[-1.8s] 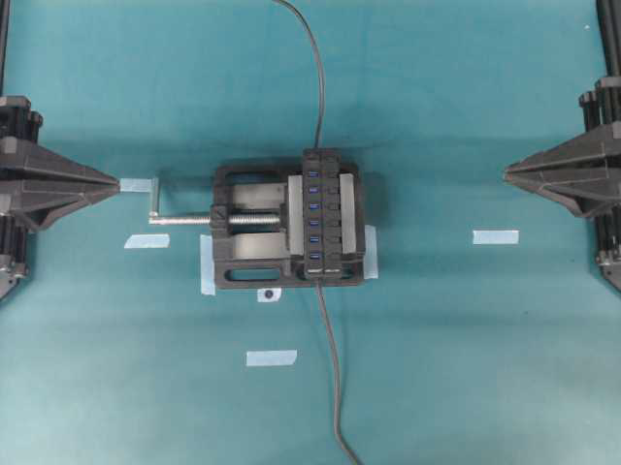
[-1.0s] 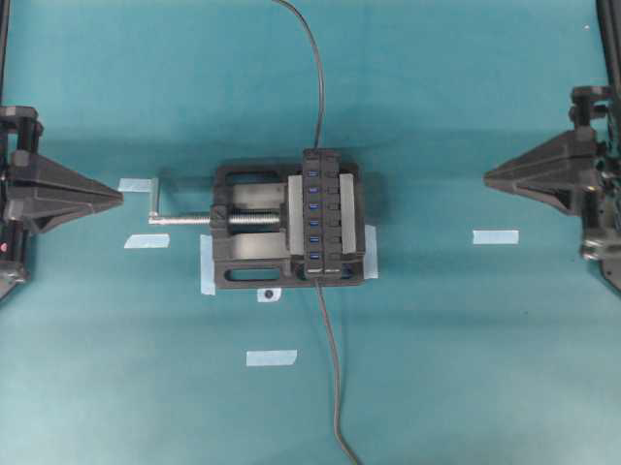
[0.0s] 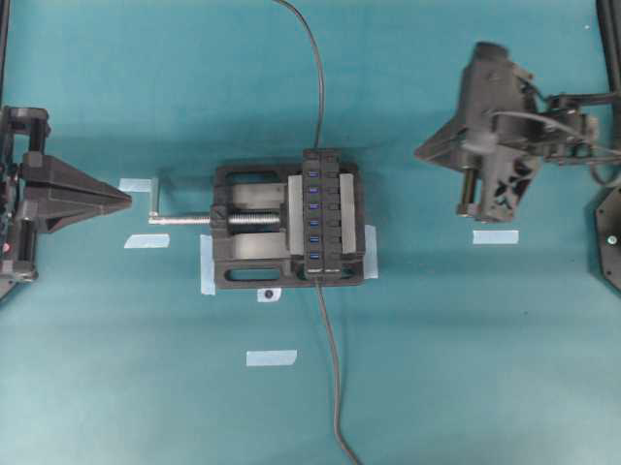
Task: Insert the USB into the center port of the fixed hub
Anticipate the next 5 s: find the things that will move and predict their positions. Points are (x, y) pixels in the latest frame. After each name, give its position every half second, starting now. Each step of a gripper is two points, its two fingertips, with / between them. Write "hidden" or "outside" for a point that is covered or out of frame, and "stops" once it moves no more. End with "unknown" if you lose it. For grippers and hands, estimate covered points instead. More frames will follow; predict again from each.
robot's right gripper: (419, 153)/(419, 153) (379, 150)/(379, 150) (348, 146)/(348, 146) (343, 148)/(343, 148) (329, 174)/(335, 125) (311, 171)/(318, 121) (307, 171)/(313, 121) (307, 151)/(308, 139) (308, 151)/(309, 145) (310, 145)/(311, 139) (313, 149)/(314, 143)

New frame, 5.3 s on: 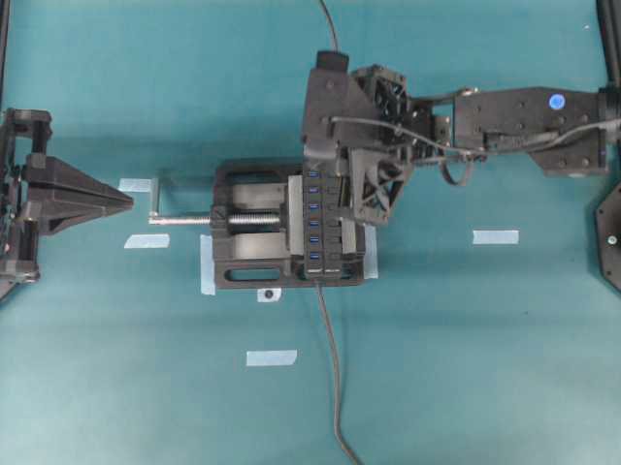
black USB plug with cable: hidden (313, 172) (312, 186) (311, 197) (310, 201) stops
robot's right gripper: (312, 157)/(313, 151) (312, 166)/(313, 160) (311, 178)/(312, 172) (306, 192)/(307, 186) (305, 195)/(306, 189) (302, 196)/(302, 191) (302, 199)/(303, 193) (304, 199)/(305, 193) (306, 199)/(307, 193) (306, 200)/(307, 195) (312, 202)/(312, 196)

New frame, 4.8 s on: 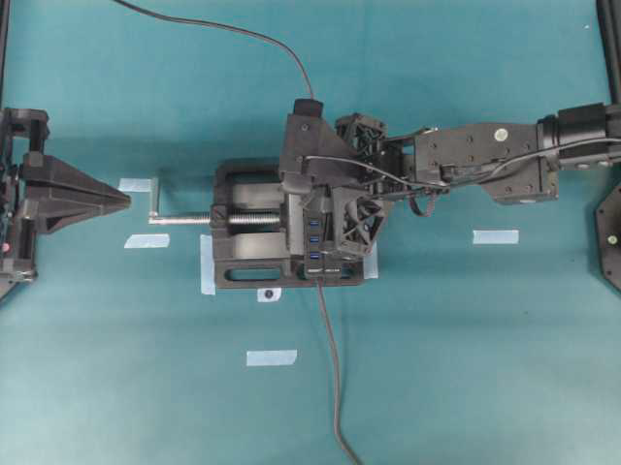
robot's right gripper: (311, 201)/(312, 196) (312, 202)/(313, 196) (312, 202)/(313, 197) (310, 207)/(312, 192) (312, 220)/(321, 169) (309, 219)/(317, 168) (307, 218)/(315, 166) (327, 219)/(335, 165) (332, 222)/(338, 167) stops

